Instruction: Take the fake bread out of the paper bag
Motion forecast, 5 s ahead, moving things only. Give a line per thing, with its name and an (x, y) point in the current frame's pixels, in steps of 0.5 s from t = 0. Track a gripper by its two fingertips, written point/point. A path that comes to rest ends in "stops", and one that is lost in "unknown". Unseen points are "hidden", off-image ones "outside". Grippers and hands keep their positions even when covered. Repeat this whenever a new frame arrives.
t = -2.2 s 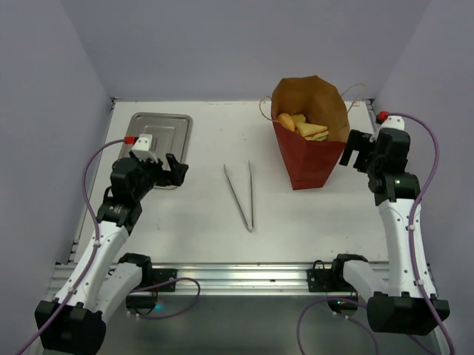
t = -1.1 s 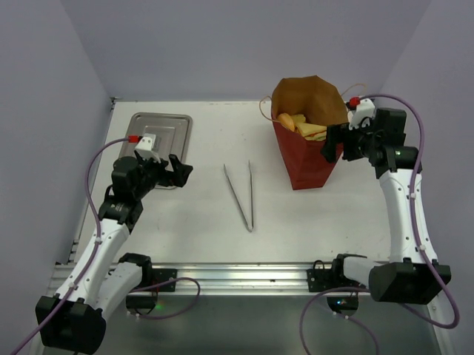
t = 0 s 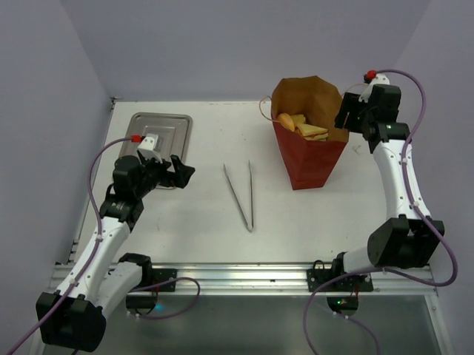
red paper bag: (309, 130) (309, 130) (307, 131) (297, 137) (289, 144) (289, 149) (290, 151) (291, 151) (294, 151) stops
metal tongs: (243, 195) (243, 195) (243, 195) (243, 195) (243, 195) (242, 196) (230, 195) (211, 193) (227, 188) (247, 190) (259, 181)
triangular sandwich: (312, 132) (312, 133) (315, 134) (306, 141) (299, 147) (298, 151) (299, 153) (301, 153) (303, 153) stops
orange bread chunk: hidden hidden (324, 147) (319, 153) (314, 159) (314, 164) (316, 167) (318, 167) (320, 167) stops
long bread roll: (287, 125) (287, 125) (292, 138) (287, 142) (284, 145) (284, 146) (286, 146) (287, 146) (290, 146) stops
robot's left gripper: (171, 163)/(193, 168) (175, 163)/(196, 169) (181, 169)/(200, 173) (200, 190)/(218, 191) (226, 207)/(250, 206) (235, 202)/(257, 202) (224, 210)/(228, 210) (210, 197)/(214, 197) (226, 196)/(230, 196) (244, 198)/(250, 199) (258, 184)/(264, 184)
robot's right gripper: (336, 119)/(355, 122) (340, 121)/(341, 121) (334, 110)/(334, 110) (314, 131)/(314, 131) (307, 135)/(307, 135) (306, 139)/(306, 139) (307, 140)/(307, 140) (309, 139)/(310, 139) (313, 139)/(313, 139) stops

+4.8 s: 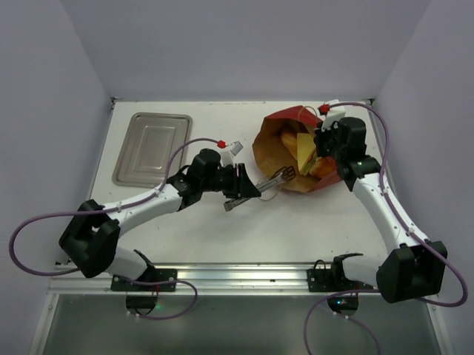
metal tongs: (260, 189) (258, 171) (268, 166) (270, 164) (270, 163) (272, 166) (273, 165) (273, 166) (268, 166) (260, 171) (257, 167)
triangular sandwich: (307, 153) (307, 153) (307, 153) (307, 153) (307, 153) (307, 153) (309, 151) (308, 151) (304, 148) (299, 151) (296, 148)
robot's left gripper: (254, 193)/(260, 193) (254, 176)/(260, 175) (262, 173)/(267, 171) (264, 170)/(269, 168) (264, 170)/(269, 168) (267, 173)/(271, 170) (271, 171)/(273, 170) (271, 172)/(273, 171) (266, 171)/(268, 170) (258, 176)/(260, 175) (255, 172)/(257, 171)

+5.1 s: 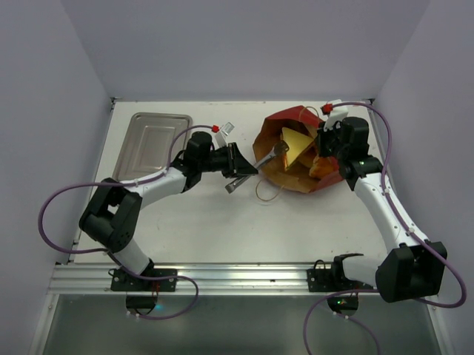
metal tongs: (257, 167) (253, 170) (244, 182) (229, 183) (213, 167) (190, 144) (159, 141) (148, 148) (144, 150) stops
triangular sandwich: (295, 147) (294, 149) (288, 162) (276, 157) (256, 136) (218, 110) (172, 112) (159, 122) (155, 126) stops
robot's left gripper: (255, 172)/(257, 171) (251, 175)/(253, 175) (241, 188)/(243, 188) (225, 189)/(227, 189) (211, 175)/(212, 175) (190, 149)/(191, 148) (160, 146)/(161, 143) (149, 152)/(151, 149) (146, 155)/(148, 152) (143, 156)/(146, 151) (140, 155)/(143, 150)

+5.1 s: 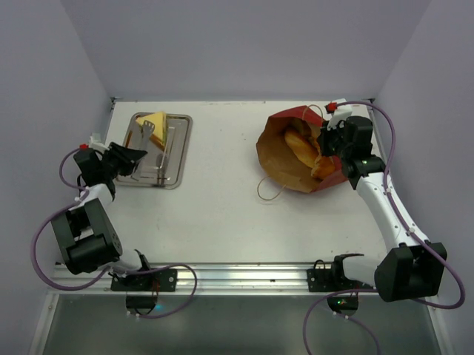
metal tongs: (143, 149) (192, 161) (240, 192) (261, 181) (282, 169) (287, 169) (288, 170) (282, 169) (273, 167) (261, 166) (243, 169)
orange bread chunk: (324, 166) (323, 168) (323, 169) (323, 169) (323, 169) (323, 169) (323, 169) (316, 164) (306, 159) (295, 154) (279, 154)
robot's left gripper: (143, 157)/(146, 152) (190, 169)/(193, 168) (238, 198)/(241, 198) (267, 179)/(271, 179) (278, 172)/(283, 173) (280, 174)/(286, 176) (283, 173)/(289, 175) (284, 177)/(285, 177) (269, 172)/(270, 173) (261, 172)/(262, 172) (241, 176)/(242, 176)

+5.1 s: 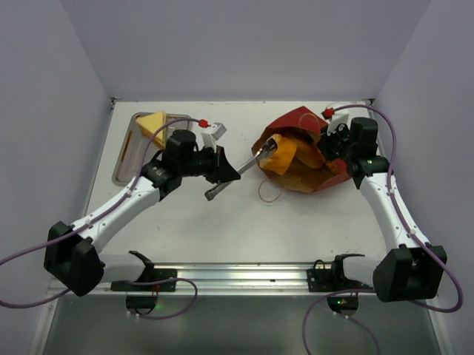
metal tongs: (241, 169) (208, 156) (172, 133) (167, 129) (163, 132) (159, 134) (155, 135) (155, 136) (153, 135) (150, 135) (148, 134)
orange bread chunk: (278, 154) (238, 136) (191, 111) (190, 110) (184, 114) (178, 117) (175, 118) stops
robot's left gripper: (239, 175)/(240, 175) (207, 160)/(208, 161) (170, 138)/(171, 138) (166, 132)/(167, 131) (162, 137)/(163, 137) (159, 140)/(160, 139) (155, 140)/(156, 140) (155, 142)/(157, 140) (153, 142)/(157, 138) (148, 144)/(153, 139) (145, 140)/(150, 135)

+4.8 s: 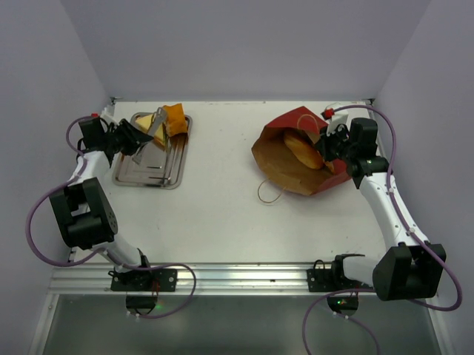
metal tongs: (150, 135) (147, 132) (171, 132) (217, 173) (254, 181) (270, 168) (273, 167) (275, 166) (276, 166) (278, 164) (280, 162)
robot's left gripper: (148, 143)/(152, 138) (144, 140)/(150, 135) (160, 135)/(165, 133) (216, 183)/(220, 183) (249, 187)/(254, 186) (266, 176)/(271, 173) (270, 173)/(276, 168) (272, 174)/(278, 168) (273, 175)/(278, 168) (276, 172)/(279, 165) (278, 171)/(280, 163)

